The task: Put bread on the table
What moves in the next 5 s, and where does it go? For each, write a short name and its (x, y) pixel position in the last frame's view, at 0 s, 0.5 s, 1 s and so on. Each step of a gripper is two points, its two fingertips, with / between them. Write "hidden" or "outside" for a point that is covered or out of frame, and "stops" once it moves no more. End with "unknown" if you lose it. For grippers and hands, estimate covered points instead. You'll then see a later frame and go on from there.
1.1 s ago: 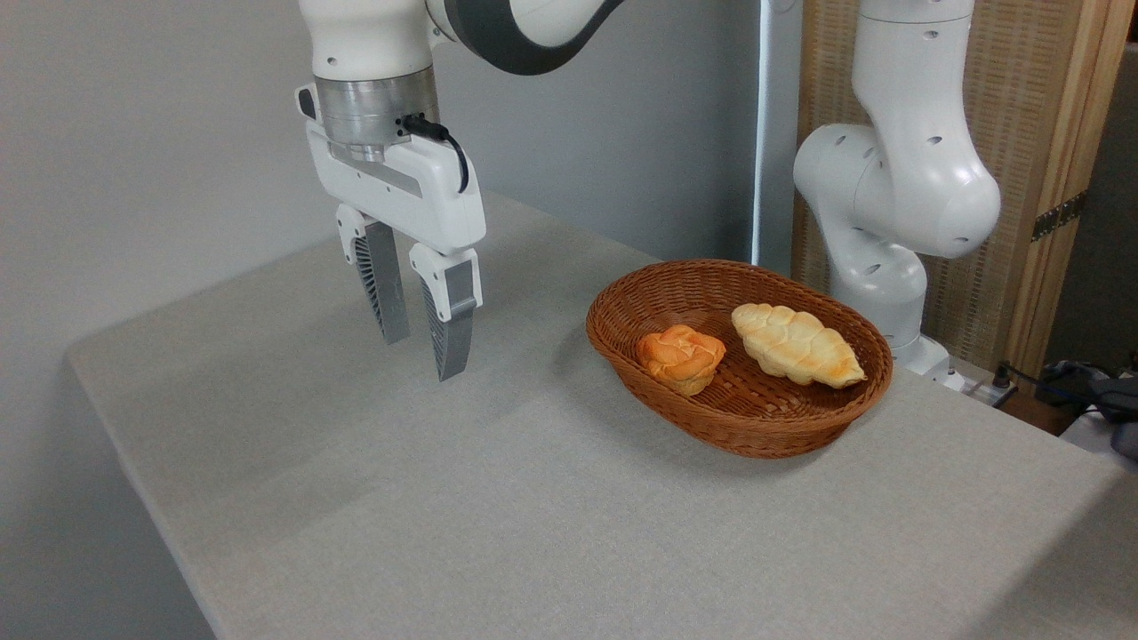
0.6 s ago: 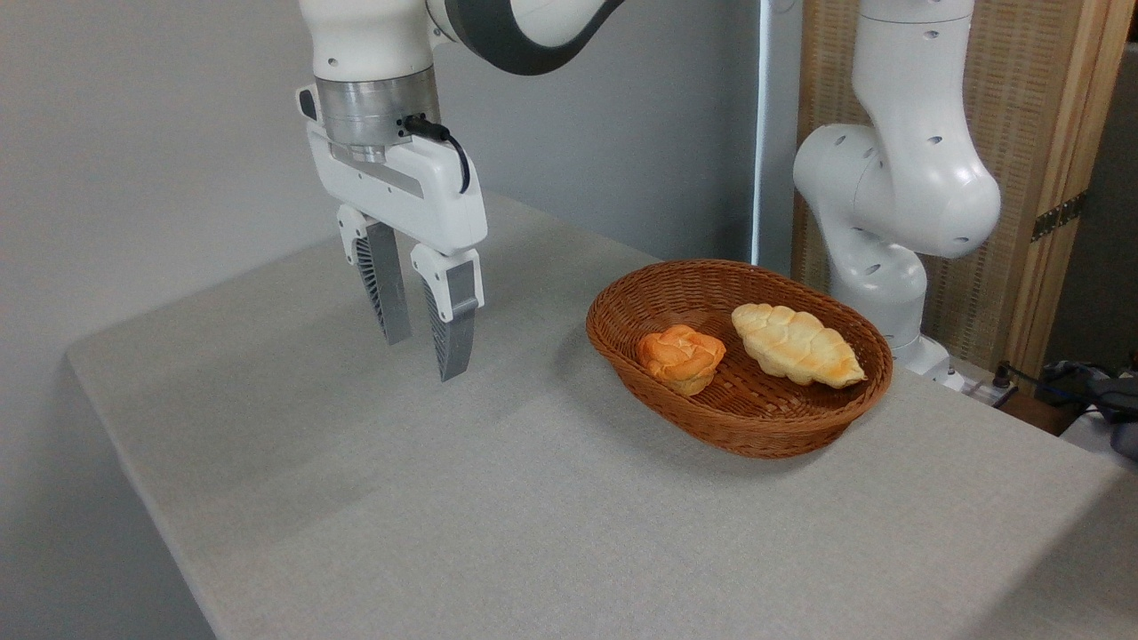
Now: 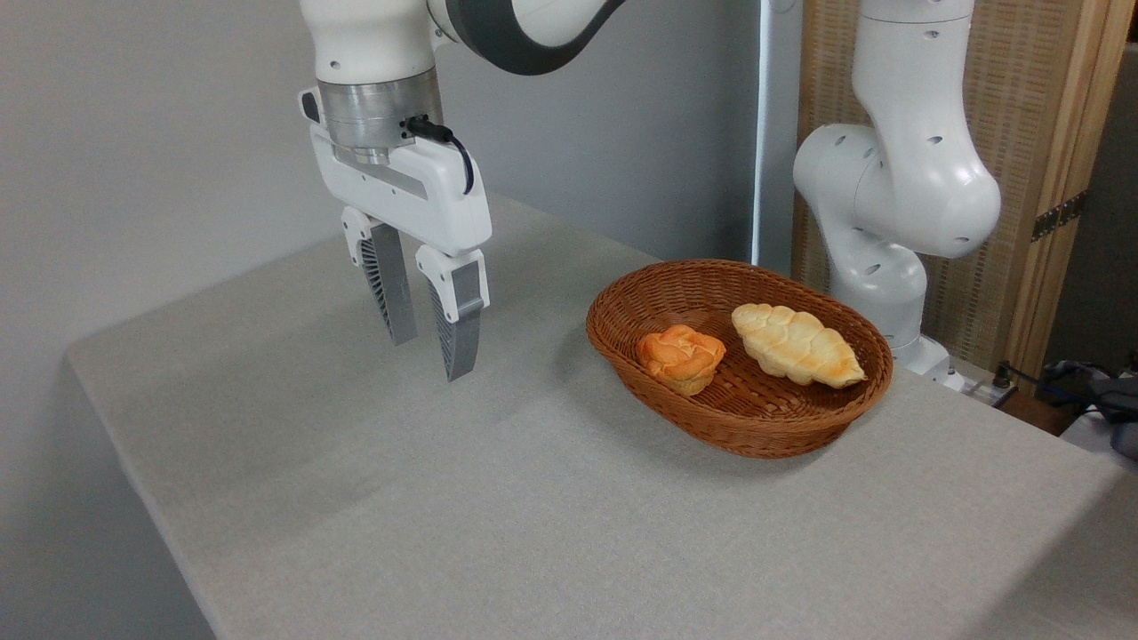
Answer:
robot gripper: (459, 377)/(404, 341) (491, 363)/(434, 331) (583, 337)/(526, 305) (666, 340)/(625, 299) (673, 351)/(661, 302) (657, 369)/(655, 316) (668, 374)/(668, 325) (672, 378)/(674, 331) (673, 375)/(675, 334) stops

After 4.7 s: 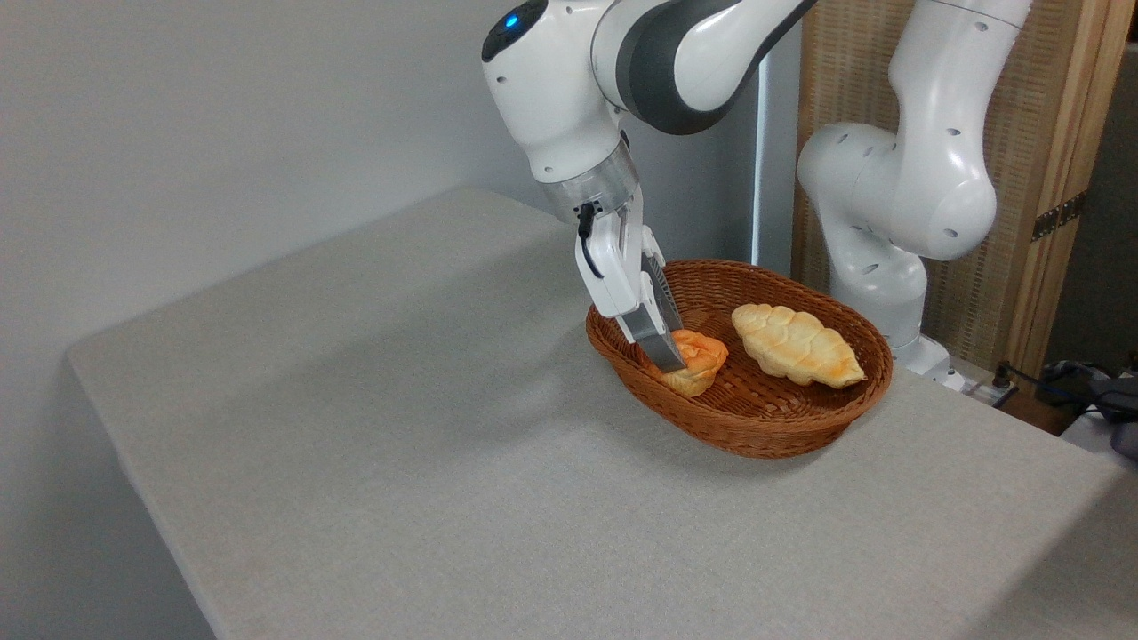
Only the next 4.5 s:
round orange bread roll: (685, 363) (685, 363) (679, 350) (665, 329) (574, 322) (492, 356) (456, 375) (462, 402) (468, 418) (468, 418)
robot gripper: (674, 370)/(676, 338) (674, 366)/(676, 338) (670, 350)/(672, 324) (656, 329)/(660, 304) (571, 318)/(569, 297) (498, 352)/(480, 332) (465, 372)/(440, 351) (467, 380)/(433, 352) (468, 375)/(424, 341) (465, 361)/(415, 325)

